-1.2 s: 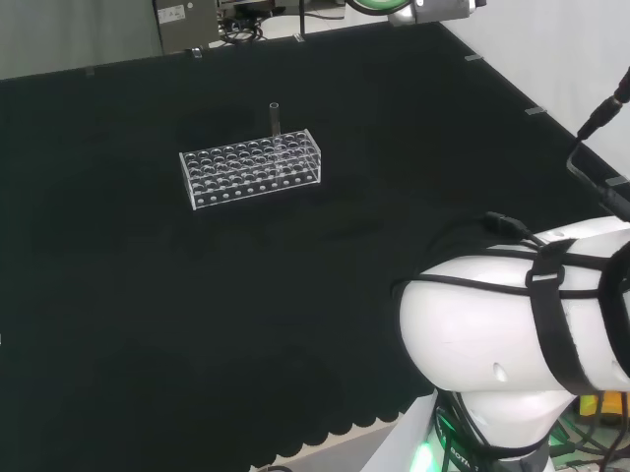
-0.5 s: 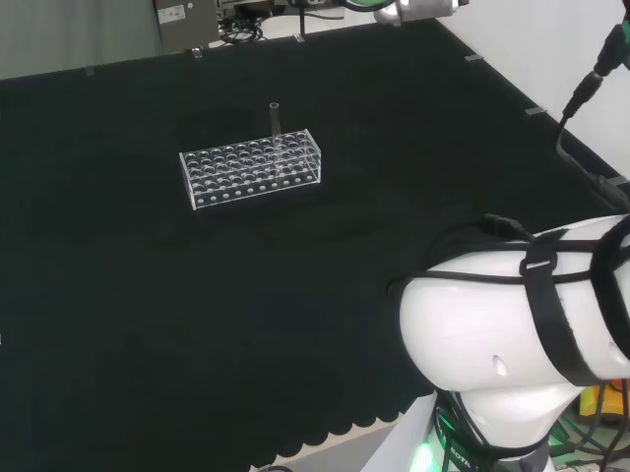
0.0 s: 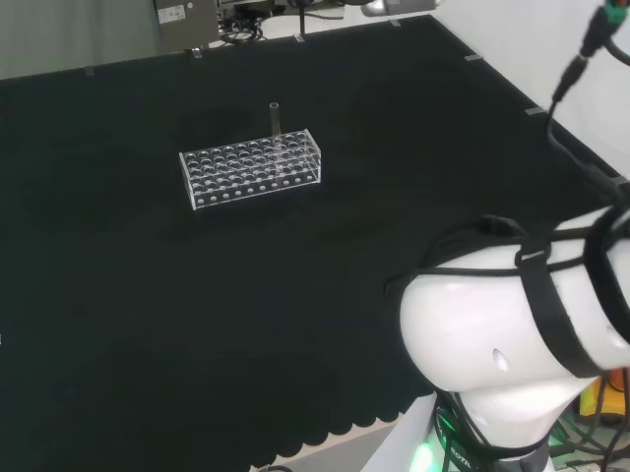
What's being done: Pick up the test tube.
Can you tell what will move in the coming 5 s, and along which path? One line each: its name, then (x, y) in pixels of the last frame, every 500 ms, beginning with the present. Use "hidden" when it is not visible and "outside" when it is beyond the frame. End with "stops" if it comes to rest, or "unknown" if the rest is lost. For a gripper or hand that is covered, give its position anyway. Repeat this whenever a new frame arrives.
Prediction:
clear test tube: (277, 140) (277, 140) (277, 140) (277, 140) (277, 140) (277, 140) (277, 140) (272, 142) (269, 143) (269, 140) (270, 125)
robot's hand: outside (293, 4) (283, 32) (275, 54) (279, 89) (283, 100) (281, 110) (273, 122) (269, 126) (264, 122) (266, 108)

